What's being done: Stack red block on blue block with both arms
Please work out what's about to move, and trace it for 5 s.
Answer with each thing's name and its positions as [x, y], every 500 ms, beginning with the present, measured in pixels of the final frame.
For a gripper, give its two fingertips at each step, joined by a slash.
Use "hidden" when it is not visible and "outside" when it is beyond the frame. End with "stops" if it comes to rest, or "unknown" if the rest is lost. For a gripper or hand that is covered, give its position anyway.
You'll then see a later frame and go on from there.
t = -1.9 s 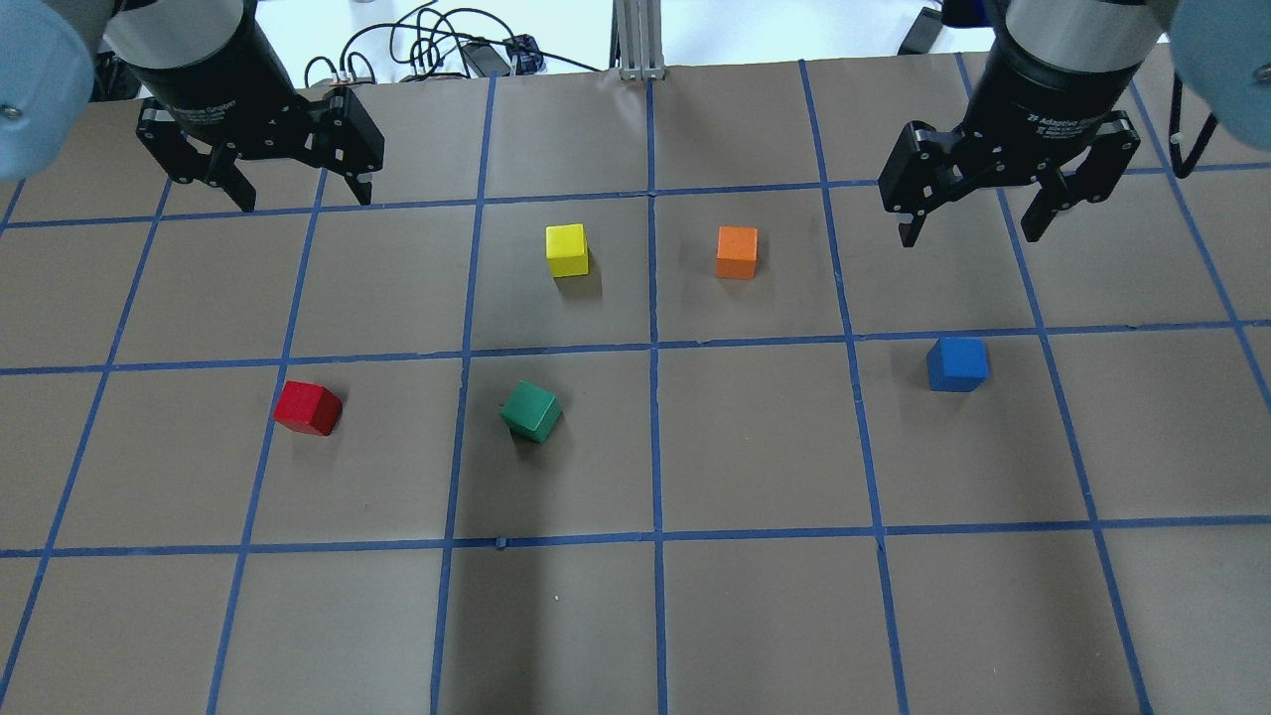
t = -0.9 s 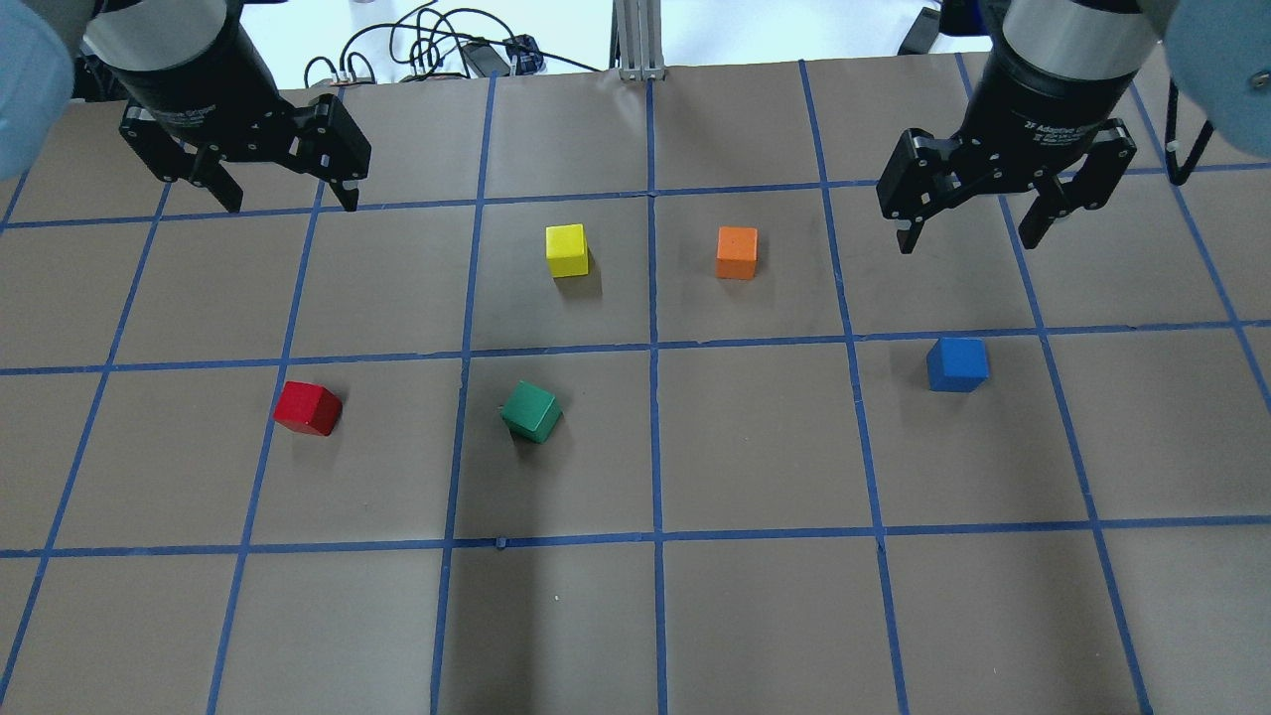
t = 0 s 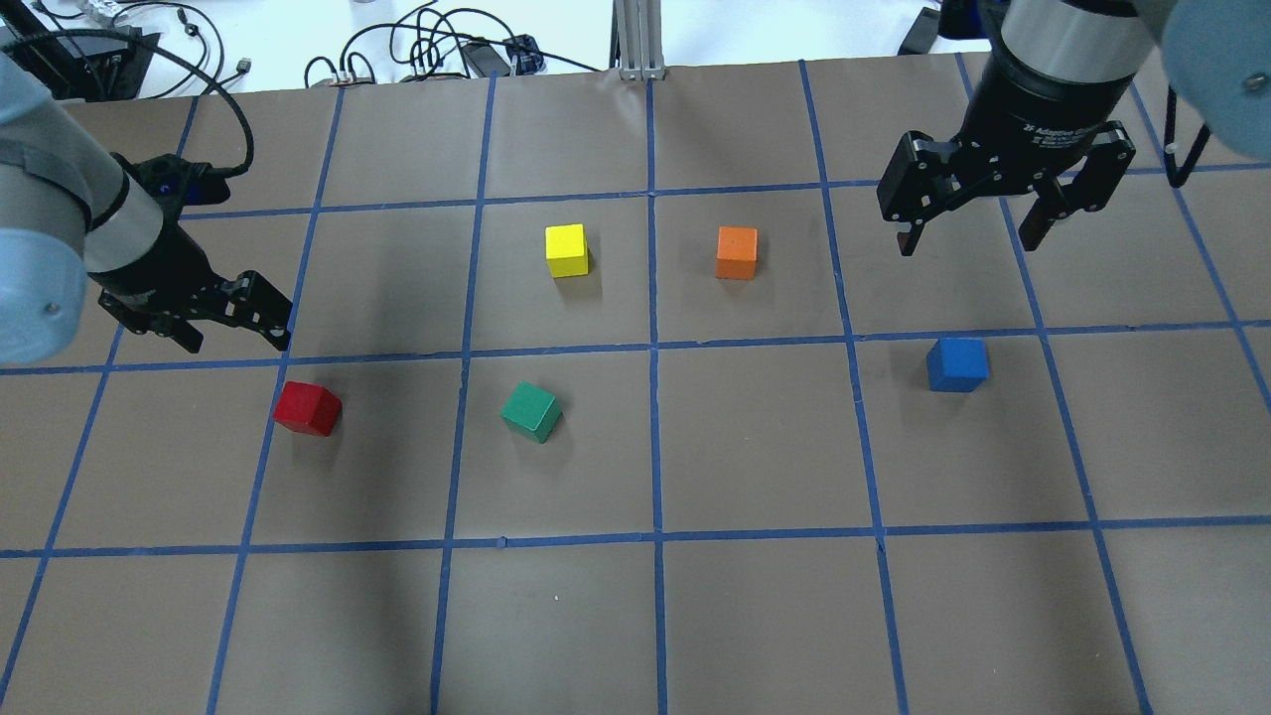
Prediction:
red block: [308, 409] [308, 409] [308, 409] [309, 410] [312, 411] [315, 394] [356, 351] [422, 306] [558, 297] [623, 322] [654, 335]
robot's left gripper: [201, 342]/[283, 339] [254, 396]/[327, 394] [270, 397]/[339, 399] [277, 395]/[342, 402] [294, 399]/[332, 403] [291, 385]/[330, 389] [308, 354]/[350, 354] [399, 301]/[442, 294] [547, 293]/[589, 285] [615, 315]/[656, 308] [630, 330]/[669, 325]

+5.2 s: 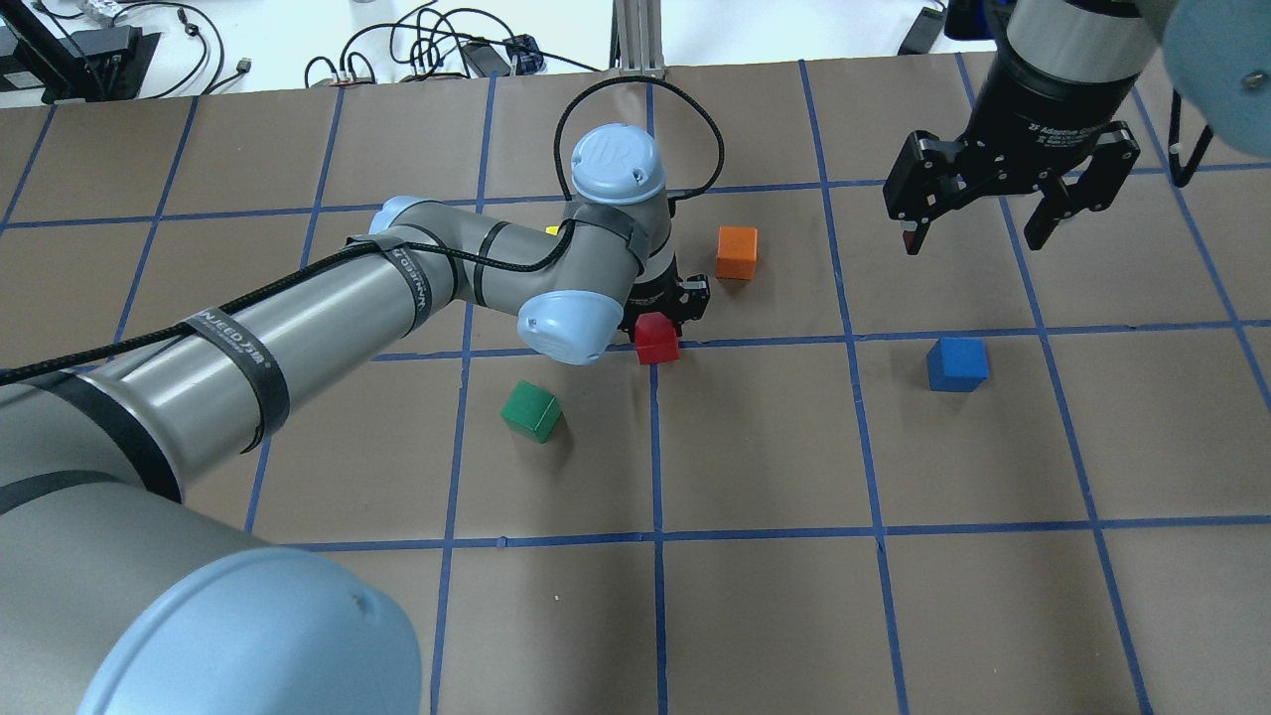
robot's left gripper: [633, 331]/[672, 325] [616, 326]/[683, 315] [520, 266]/[593, 258] [365, 218]/[451, 214] [289, 188]/[388, 178] [277, 196]/[379, 192] [269, 208]/[373, 206] [267, 201]/[369, 204] [261, 205]/[364, 208] [256, 203]/[361, 197] [255, 198]/[360, 191]
robot's right gripper: [912, 245]/[1023, 242] [909, 241]/[1020, 239] [904, 242]/[1013, 239] [836, 232]/[932, 227] [719, 244]/[803, 238] [651, 272]/[729, 268] [638, 295]/[712, 290] [625, 317]/[695, 312] [625, 326]/[694, 320] [626, 332]/[695, 326] [638, 336]/[684, 332]

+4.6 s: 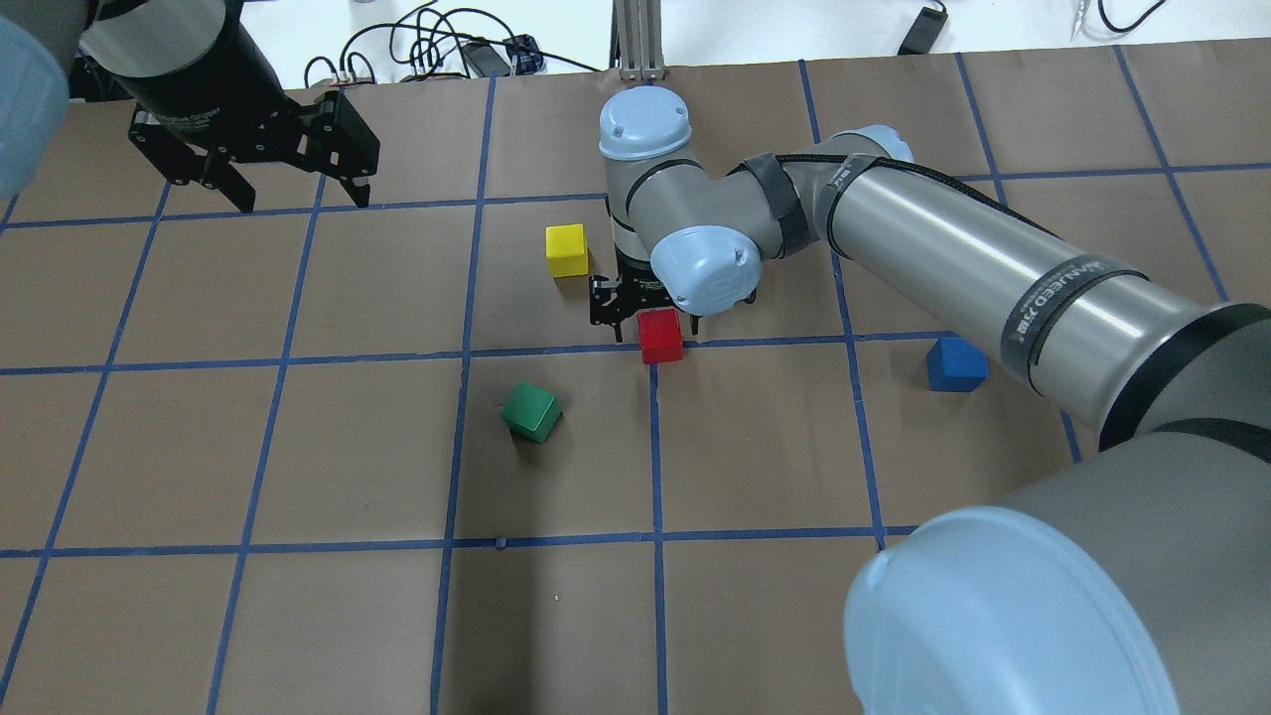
red block: [659, 336] [659, 323] [662, 309] [745, 281] [919, 256] [958, 290] [981, 318] [976, 334] [973, 346] stops
robot's right gripper: [627, 332]/[694, 327] [640, 336]/[681, 332] [646, 310]/[688, 306] [757, 252]/[804, 251] [910, 250]/[960, 249] [967, 287]/[1016, 286] [961, 313]/[1008, 312] [956, 330]/[1002, 329] [954, 342]/[1000, 341] [952, 344]/[999, 343] [943, 344]/[1014, 342]

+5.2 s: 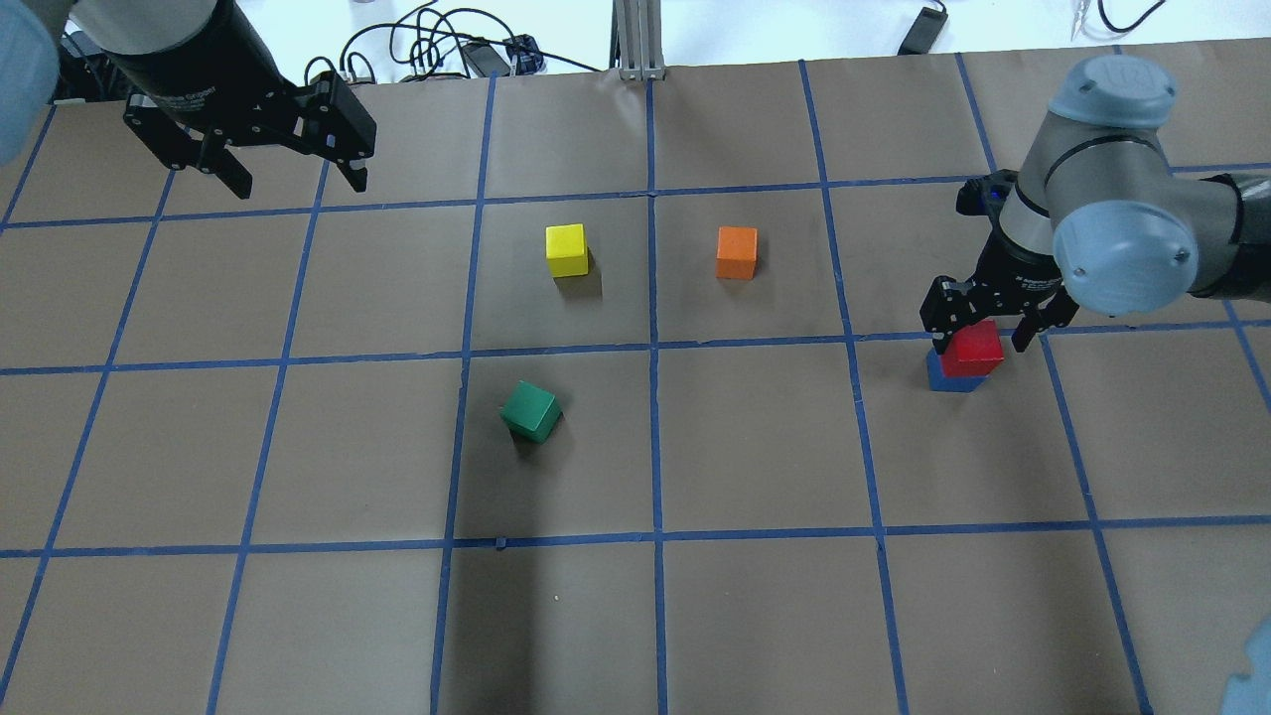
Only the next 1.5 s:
robot's right gripper: [944, 336]/[1024, 334] [973, 276]/[1063, 274] [941, 200]/[1046, 199] [887, 234]/[993, 231]

